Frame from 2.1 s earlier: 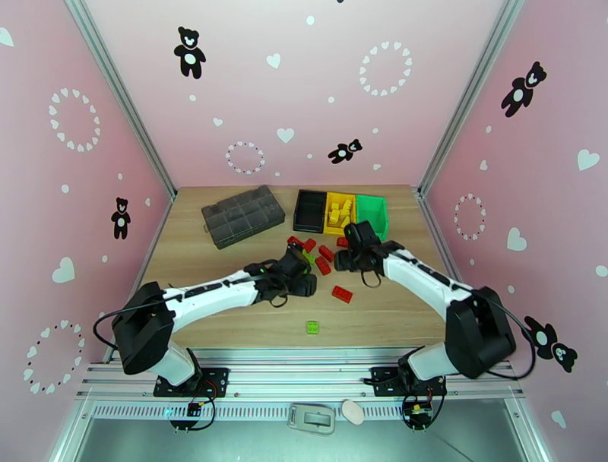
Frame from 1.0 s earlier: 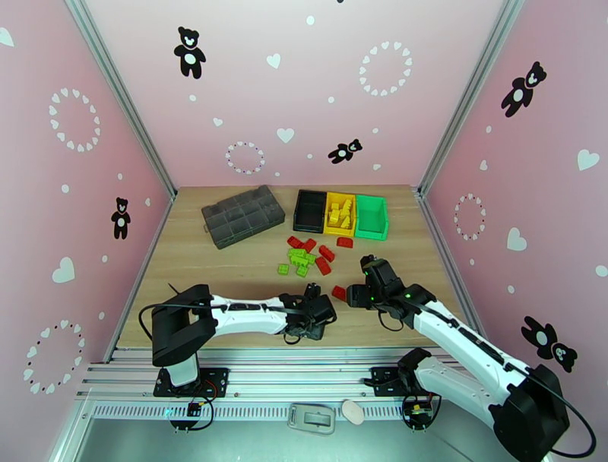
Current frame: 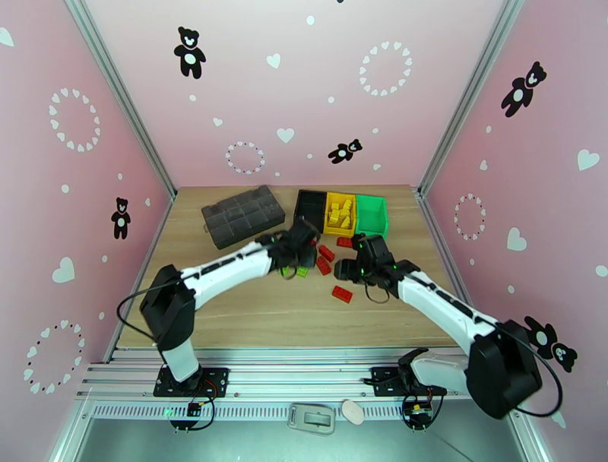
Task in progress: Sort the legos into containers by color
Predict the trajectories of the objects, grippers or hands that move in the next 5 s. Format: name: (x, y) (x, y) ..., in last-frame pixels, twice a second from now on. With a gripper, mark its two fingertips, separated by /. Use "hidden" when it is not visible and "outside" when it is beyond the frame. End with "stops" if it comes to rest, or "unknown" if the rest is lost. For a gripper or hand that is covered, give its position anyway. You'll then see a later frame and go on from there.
left gripper: (302, 251)/(306, 260) (305, 209)/(313, 215) (302, 207)/(315, 215) (290, 224)/(301, 234) (279, 240)/(287, 253) (279, 257)/(286, 270) (280, 264)/(286, 274) (279, 259)/(285, 268) (293, 217)/(300, 224) (301, 204)/(310, 211) (301, 206)/(314, 215)
right gripper: (351, 280)/(359, 265) (342, 247)/(350, 233) (342, 247)/(350, 233) (341, 263)/(349, 249) (340, 279)/(348, 265) (340, 288)/(348, 273) (340, 290)/(348, 275) (339, 286)/(347, 272) (342, 265)/(350, 251) (349, 268)/(356, 254) (348, 272)/(355, 258)

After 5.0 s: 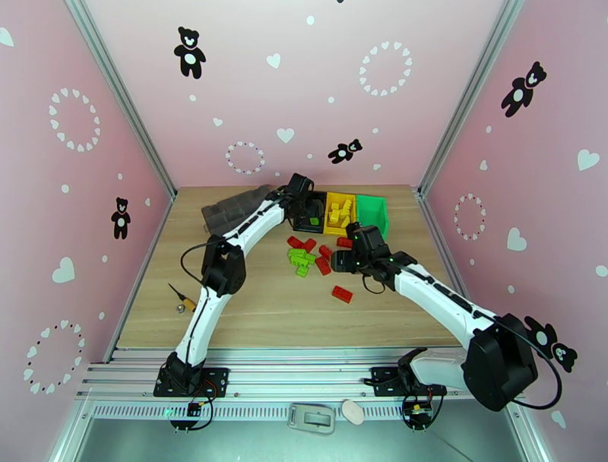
left gripper: (301, 206)/(314, 215) (276, 235)/(287, 245) (255, 262)/(264, 273) (245, 280)/(253, 290) (244, 281)/(253, 292) (252, 258)/(261, 268) (260, 235)/(269, 245) (262, 226)/(271, 236) (256, 237)/(265, 247) (250, 249)/(258, 259) (244, 260)/(252, 270)
right gripper: (348, 272)/(355, 258) (325, 277)/(330, 263) (306, 280)/(310, 265) (299, 277)/(303, 263) (295, 274)/(300, 264) (301, 251)/(307, 243) (306, 228)/(314, 221) (309, 218)/(317, 212) (306, 230)/(316, 222) (304, 241)/(314, 233) (301, 253)/(311, 243)

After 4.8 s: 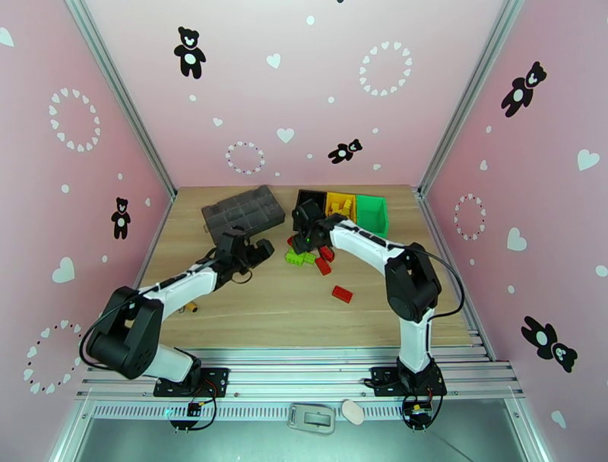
long lime green lego brick: (296, 252) (296, 252) (290, 249) (281, 244) (275, 241) (275, 241) (275, 241) hidden hidden hidden hidden
long lime green lego brick: (295, 259) hidden hidden hidden (290, 245) hidden (295, 244) stops
left gripper: (246, 256)/(255, 266) (240, 265)/(249, 276) (239, 267)/(248, 278) (242, 265)/(251, 275) (244, 257)/(253, 267) (239, 250)/(247, 260) (231, 255)/(239, 265) (236, 250)/(245, 260) (249, 235)/(258, 246) (262, 221)/(271, 231) (258, 231)/(267, 242)
right gripper: (302, 248)/(313, 239) (299, 260)/(308, 249) (298, 263)/(307, 252) (298, 262)/(308, 249) (294, 255)/(304, 244) (282, 246)/(293, 237) (272, 244)/(283, 237) (277, 240)/(286, 235) (291, 232)/(299, 227) (304, 223)/(313, 219) (304, 229)/(314, 223)

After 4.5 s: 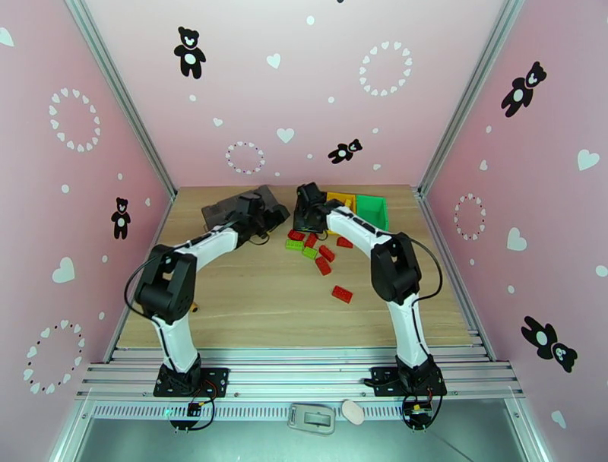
left gripper: (262, 221)/(271, 231) (258, 231)/(267, 242) (254, 242)/(263, 252) (250, 251)/(259, 261) (249, 254)/(257, 264) (247, 257)/(256, 267) (247, 258)/(255, 269) (253, 248)/(261, 259) (259, 234)/(268, 245) (257, 235)/(266, 246) (255, 236)/(263, 247)
right gripper: (304, 223)/(313, 219) (304, 229)/(314, 223) (303, 235)/(315, 228) (303, 241)/(315, 233) (303, 247)/(315, 240) (304, 253)/(315, 247) (304, 257)/(314, 251) (305, 252)/(315, 247) (308, 240)/(318, 234) (305, 232)/(317, 226) (303, 225)/(316, 217)

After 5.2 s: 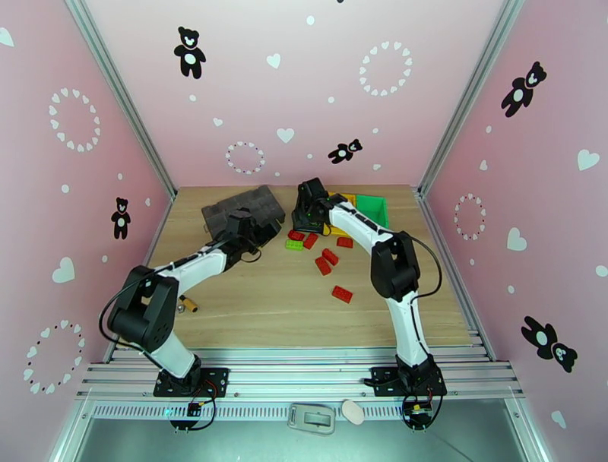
long lime green lego brick: (295, 244) (295, 244) (295, 244) hidden hidden hidden hidden hidden hidden (307, 215) (306, 212)
left gripper: (254, 237)/(262, 247) (247, 243)/(256, 253) (241, 249)/(250, 259) (238, 252)/(246, 262) (237, 253)/(245, 264) (234, 255)/(243, 266) (232, 257)/(240, 267) (240, 253)/(249, 263) (257, 234)/(266, 244) (268, 221)/(277, 232) (263, 231)/(271, 241)
right gripper: (302, 221)/(315, 214) (297, 232)/(308, 223) (292, 243)/(301, 231) (289, 250)/(298, 238) (289, 255)/(298, 242) (290, 257)/(297, 246) (291, 253)/(296, 244) (293, 251)/(300, 243) (301, 236)/(309, 229) (304, 219)/(313, 214) (307, 219)/(318, 213)

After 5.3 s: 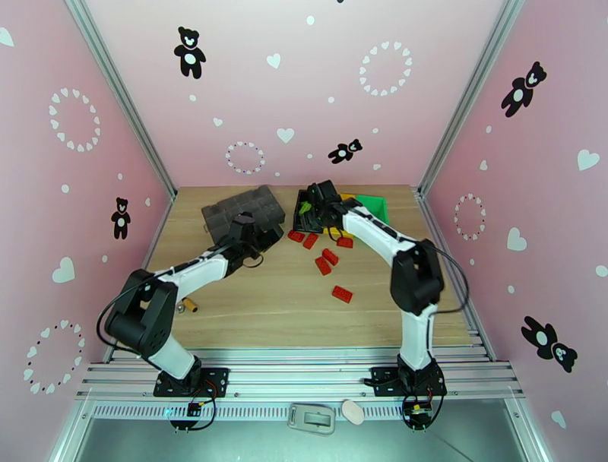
red lego brick: (342, 294) (342, 294) (342, 294) (342, 294) (338, 298) (332, 300) (335, 286) (348, 258) (362, 233) (368, 215) (366, 223)
left gripper: (257, 241)/(265, 251) (262, 256)/(271, 266) (266, 262)/(274, 272) (268, 265)/(275, 276) (267, 266)/(275, 277) (266, 269)/(273, 279) (281, 255)/(288, 266) (304, 235)/(311, 245) (315, 224)/(323, 234) (312, 226)/(320, 235) (298, 234)/(306, 244)
right gripper: (311, 224)/(323, 216) (331, 262)/(341, 251) (337, 281)/(346, 269) (337, 294)/(346, 283) (331, 302)/(343, 293) (326, 301)/(337, 297) (330, 286)/(341, 283) (343, 257)/(354, 256) (357, 230)/(367, 231) (363, 213)/(374, 214) (362, 213)/(377, 214)

